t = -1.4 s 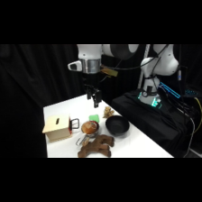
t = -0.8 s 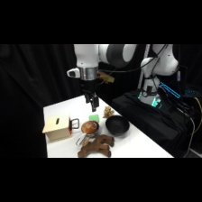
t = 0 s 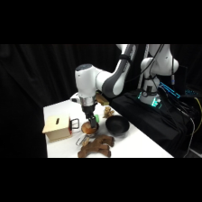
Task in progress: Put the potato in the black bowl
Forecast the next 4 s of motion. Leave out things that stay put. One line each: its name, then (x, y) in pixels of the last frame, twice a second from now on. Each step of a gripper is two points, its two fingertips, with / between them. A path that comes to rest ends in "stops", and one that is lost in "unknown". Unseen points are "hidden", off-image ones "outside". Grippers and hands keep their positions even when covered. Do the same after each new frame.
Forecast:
brown plush potato: (89, 128) (89, 128) (89, 128) (89, 127) (90, 120) (98, 111) (112, 110) (117, 116) (118, 120)
black robot gripper: (89, 122)/(94, 128) (89, 124)/(93, 129) (89, 126)/(92, 130) (89, 125)/(90, 127) (90, 118)/(91, 120) (98, 109)/(100, 111) (113, 107)/(115, 109) (119, 113)/(121, 115) (121, 118)/(122, 120)

